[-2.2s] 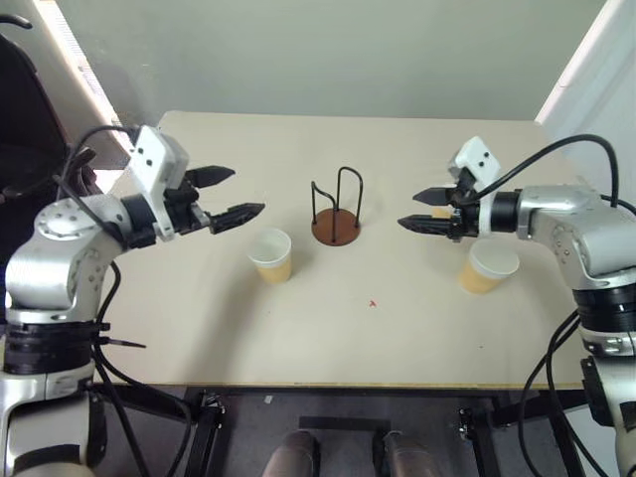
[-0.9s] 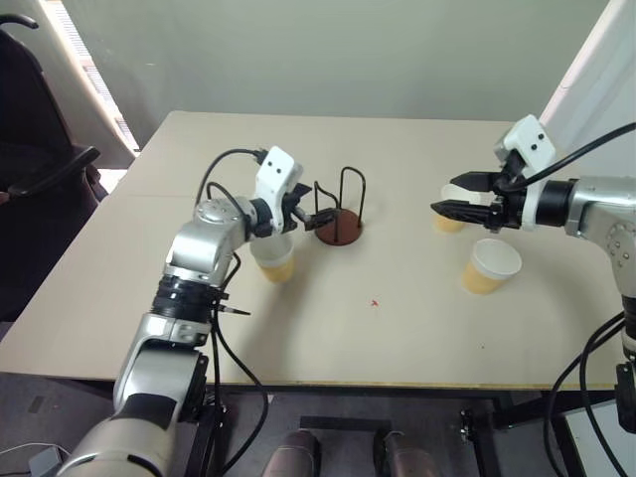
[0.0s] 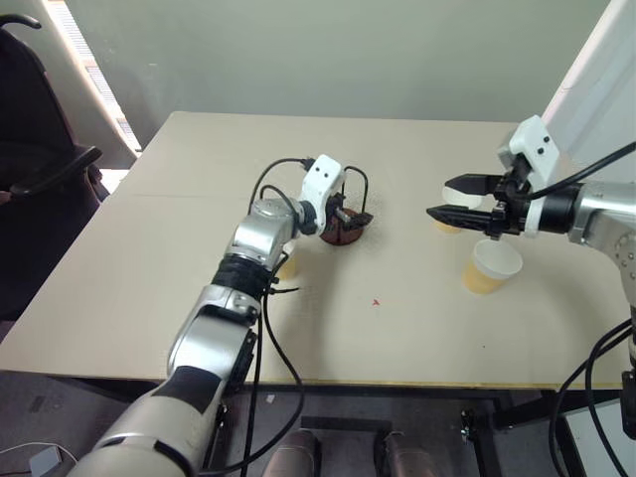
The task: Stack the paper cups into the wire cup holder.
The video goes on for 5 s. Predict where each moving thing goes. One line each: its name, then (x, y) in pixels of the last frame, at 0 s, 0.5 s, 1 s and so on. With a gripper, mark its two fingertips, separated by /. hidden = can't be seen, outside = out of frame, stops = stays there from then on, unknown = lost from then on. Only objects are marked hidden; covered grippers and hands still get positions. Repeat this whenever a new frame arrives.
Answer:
wire cup holder with wooden base: (342, 212) (346, 211) (374, 231) (381, 263) (382, 294) stops
yellow and white paper cup: (455, 208) (455, 208) (455, 208) (455, 208) (455, 208) (455, 208) (455, 208) (455, 208) (454, 207) (451, 205) (416, 194)
left gripper: (346, 197)/(373, 217) (356, 200)/(362, 204) (382, 224)/(385, 228) (386, 257)/(387, 262) (384, 287)/(384, 298) (365, 273)/(364, 315) (325, 237)/(327, 280) (308, 202)/(315, 244) (304, 208)/(312, 250) (303, 213)/(311, 255) (301, 225)/(305, 270)
right gripper: (444, 183)/(426, 210) (444, 188)/(426, 214) (477, 193)/(463, 224) (485, 205)/(473, 239) (482, 220)/(473, 255) (471, 218)/(467, 254) (462, 192)/(455, 225) (444, 191)/(440, 218) (444, 196)/(445, 217) (442, 202)/(442, 212) (421, 196)/(416, 206)

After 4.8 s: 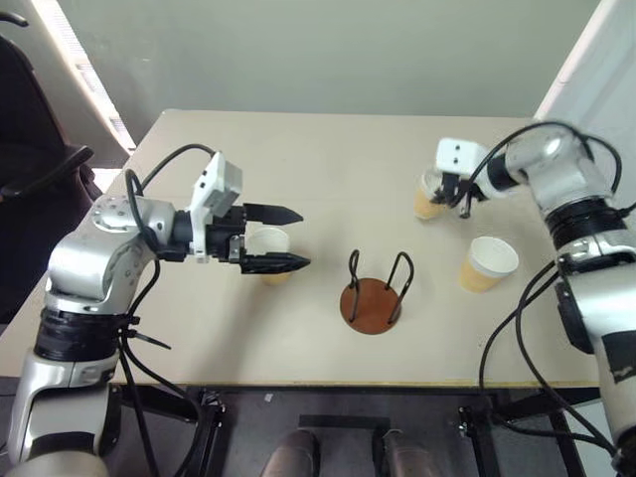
yellow and white paper cup: (435, 194) (396, 201) (392, 238) (374, 285) stops
yellow and white paper cup: (272, 255) (272, 255) (272, 255) (272, 255) (272, 255) (272, 255) (270, 251) (269, 246) (281, 237) (348, 196) (390, 212)
left gripper: (304, 219)/(311, 261) (298, 231)/(300, 279) (303, 232)/(301, 280) (303, 232)/(302, 279) (286, 219)/(289, 270) (263, 236)/(261, 285) (267, 245)/(267, 275) (270, 254)/(272, 264) (283, 249)/(286, 256) (342, 207)/(349, 222) (380, 217)/(388, 236)
right gripper: (434, 194)/(430, 201) (407, 205)/(401, 219) (401, 237)/(401, 253) (384, 251)/(396, 280) (381, 185)/(380, 229) (370, 176)/(375, 223) (381, 185)/(388, 233) (393, 195)/(401, 244) (416, 219)/(429, 267) (438, 232)/(449, 277) (449, 233)/(456, 279)

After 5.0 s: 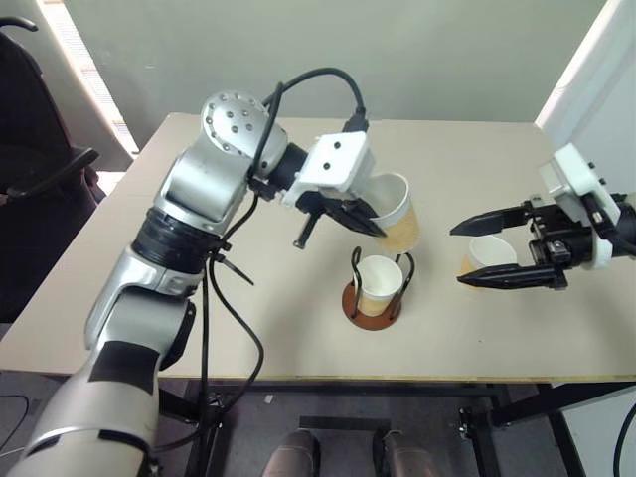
yellow and white paper cup: (390, 212) (387, 243) (385, 255) (385, 278) stops
yellow and white paper cup: (490, 265) (490, 265) (490, 265) (490, 265) (490, 265) (490, 265) (486, 262) (460, 209) (401, 233) (394, 254) (388, 271)
left gripper: (380, 217)/(388, 236) (379, 247)/(384, 265) (377, 258)/(381, 276) (402, 259)/(378, 296) (385, 201)/(369, 251) (335, 207)/(328, 255) (326, 211)/(320, 259) (310, 212)/(303, 261) stops
right gripper: (449, 233)/(456, 279) (462, 230)/(467, 277) (477, 215)/(480, 263) (479, 213)/(482, 262) (475, 237)/(463, 271) (498, 250)/(487, 284) (484, 267)/(476, 277) (466, 218)/(454, 234) (409, 236)/(404, 256) (395, 216)/(398, 255) (400, 180)/(402, 236)

